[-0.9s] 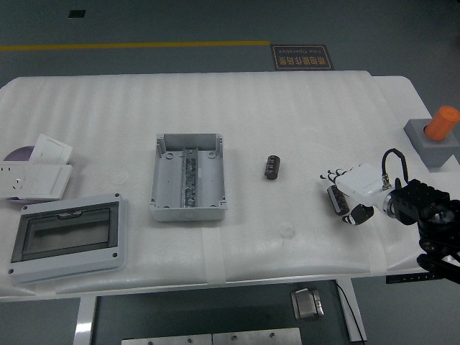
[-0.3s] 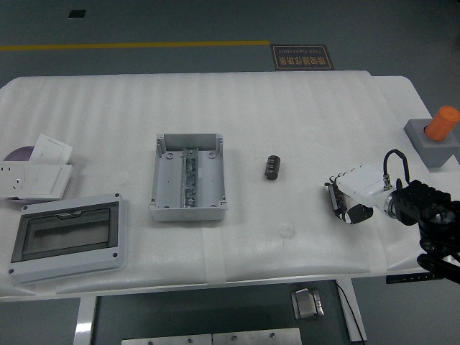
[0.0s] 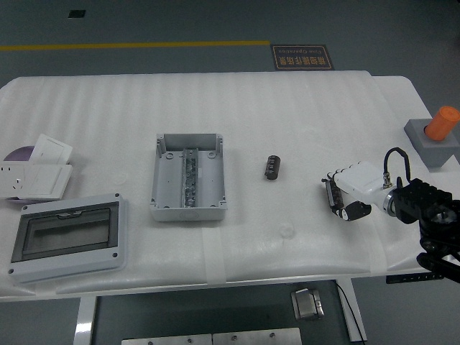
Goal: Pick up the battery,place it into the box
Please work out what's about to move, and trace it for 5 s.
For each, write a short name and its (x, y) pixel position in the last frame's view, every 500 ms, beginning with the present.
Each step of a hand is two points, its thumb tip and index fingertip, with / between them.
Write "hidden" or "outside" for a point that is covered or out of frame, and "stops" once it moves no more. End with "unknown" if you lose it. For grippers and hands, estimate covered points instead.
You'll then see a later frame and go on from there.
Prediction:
long black cylindrical battery: (334, 195) (290, 149) (213, 156) (190, 183) stops
short black cylindrical battery: (272, 167) (272, 167) (272, 167) (272, 167) (272, 167) (272, 167) (272, 168) (273, 169) (273, 170) (255, 155) (216, 158)
white and black robot hand: (333, 211)/(322, 180) (286, 167)/(281, 132) (207, 173)/(206, 138) (182, 196)/(180, 151) (218, 164)/(223, 113) (265, 182)/(267, 136) (267, 186)/(270, 147) (268, 183)/(276, 158) (268, 180)/(276, 156) (250, 165)/(260, 141) (215, 165)/(225, 136)

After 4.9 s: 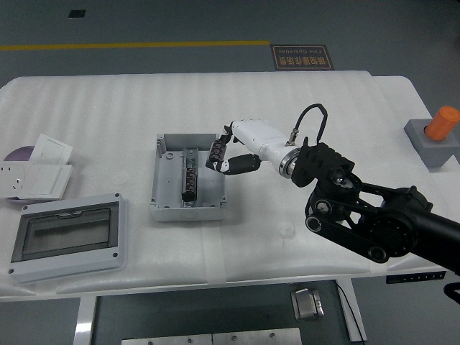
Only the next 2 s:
short black cylindrical battery: (216, 155) (212, 172) (209, 185) stops
white and black robot hand: (213, 166)/(222, 139) (226, 162)/(236, 122) (250, 153)/(265, 105) (306, 129)/(333, 94) (313, 123)/(339, 98)

